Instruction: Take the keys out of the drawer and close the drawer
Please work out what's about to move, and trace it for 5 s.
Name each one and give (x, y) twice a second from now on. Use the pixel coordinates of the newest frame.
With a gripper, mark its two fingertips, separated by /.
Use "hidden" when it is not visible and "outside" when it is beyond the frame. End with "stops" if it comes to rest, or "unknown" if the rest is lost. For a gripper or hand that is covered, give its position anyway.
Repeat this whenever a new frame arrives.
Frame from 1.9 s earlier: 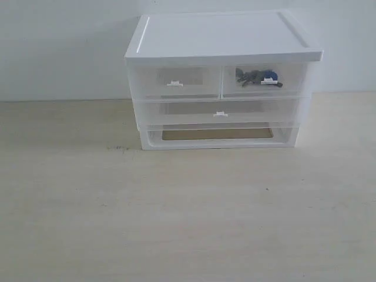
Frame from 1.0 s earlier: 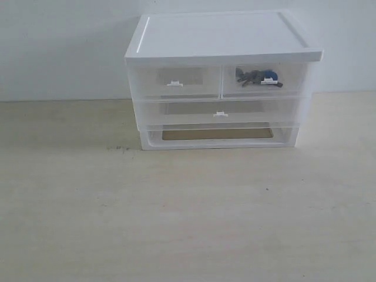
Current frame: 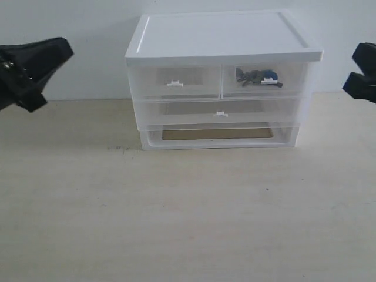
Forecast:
robot's left gripper: (67, 45)/(69, 45) (156, 82)/(157, 84) (165, 82)/(166, 83) stops
robot's right gripper: (361, 50)/(361, 50) (318, 80)/(318, 80) (317, 79)/(317, 79) (285, 84)/(303, 72) (274, 93)/(286, 71) (266, 96)/(275, 74) (264, 84)/(265, 81) (262, 93)/(263, 91) (256, 143)/(256, 143) (303, 88)/(308, 87) (276, 82)/(297, 89)

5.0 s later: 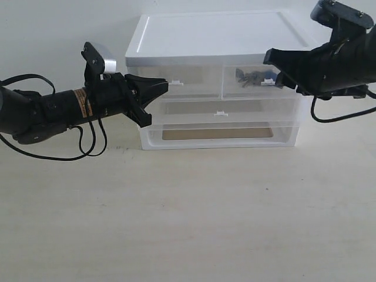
keys with blue fob: (258, 78) (258, 78) (258, 78) (258, 78) (258, 78) (259, 79) (265, 101) (268, 113) (270, 120) stops
small clear plastic drawer: (264, 78) (264, 78) (264, 78) (264, 78) (264, 78) (265, 79) (274, 96) (281, 105) (284, 110) stops
robot's right gripper: (276, 82)/(297, 89) (277, 107)/(291, 112) (275, 75)/(285, 85) (264, 77)/(271, 88) (257, 79)/(264, 88) (258, 86)/(262, 91) (267, 112)/(272, 117) (268, 135)/(273, 139) (261, 136)/(280, 147) (268, 126)/(288, 135) (346, 42)/(367, 42)

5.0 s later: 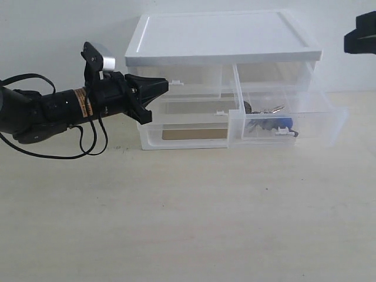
robot's right gripper: (346, 42)/(367, 42) outside (289, 59)/(326, 42) (256, 105)/(285, 88) (247, 121)/(273, 104) (250, 126)/(271, 106) (238, 108)/(261, 92) (248, 125)/(268, 107) (262, 119)/(268, 113) (263, 99)/(263, 99) (266, 81)/(269, 78)

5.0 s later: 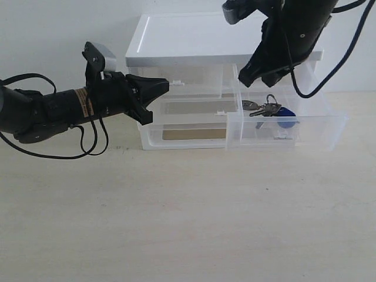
keys with blue fob: (271, 113) (272, 114) (272, 114) (273, 114) (273, 113) (273, 113) (271, 112) (267, 107) (267, 90) (281, 42) (266, 46)
robot's left gripper: (167, 84)/(168, 85) (167, 84)/(168, 85) (168, 84)/(169, 85) (168, 84)/(169, 85) (168, 84)/(169, 85) (168, 84)/(169, 85) (168, 84)/(169, 85) (168, 84)/(169, 85) (168, 84)/(169, 85) (167, 84)/(168, 85) (162, 71)/(163, 72)
robot's right gripper: (266, 81)/(269, 78) (255, 113)/(280, 95) (258, 118)/(273, 107) (263, 101)/(263, 101) (269, 86)/(274, 83) (258, 113)/(288, 96) (263, 122)/(284, 110) (262, 116)/(277, 106) (267, 76)/(282, 67) (282, 7)/outside (270, 17)/(289, 9)

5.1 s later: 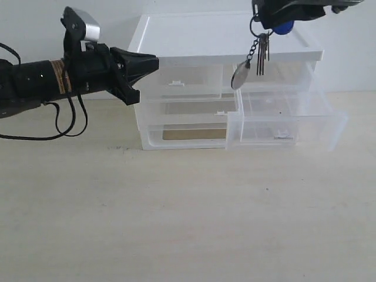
keys with blue fob: (261, 50) (197, 106) (180, 122) (190, 116) (199, 118) (206, 116) (208, 141) (208, 159) stops
robot's left gripper: (159, 60)/(161, 62) (143, 18)/(145, 19) (126, 5)/(127, 6) (127, 2)/(128, 3) (127, 1)/(128, 3) (127, 1)/(128, 3) (127, 1)/(128, 3) (127, 0)/(129, 2) (127, 0)/(129, 2) outside (127, 4)/(129, 5)
robot's right gripper: (261, 19)/(280, 10) (190, 79)/(206, 67) (171, 99)/(183, 86) (192, 99)/(204, 88) (200, 106)/(211, 94) (204, 103)/(216, 91) (201, 104)/(220, 86) (209, 74)/(209, 74) (254, 76)/(254, 76) (310, 152)/(310, 152) (330, 146)/(330, 146)

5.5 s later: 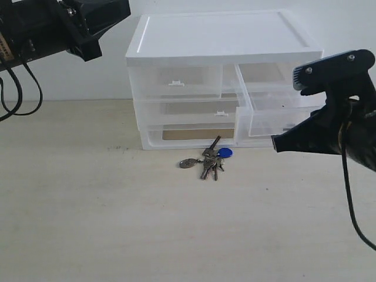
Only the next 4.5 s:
small clear plastic drawer: (288, 107) (280, 96) (271, 86) (265, 79) stops
robot's left gripper: (127, 1)/(128, 2) (127, 1)/(129, 2) (127, 1)/(129, 2) (127, 0)/(128, 1) outside/(128, 1) outside/(128, 1) outside/(128, 0) outside/(128, 0) outside/(128, 0) (134, 30)/(135, 31)
robot's right gripper: (313, 124)/(313, 123) (297, 103)/(297, 103) (287, 91)/(287, 91) (277, 75)/(277, 75) (275, 73)/(275, 73) (274, 79)/(274, 79) (293, 93)/(293, 92) (290, 85)/(290, 85) (289, 80)/(289, 80) (327, 47)/(327, 47)

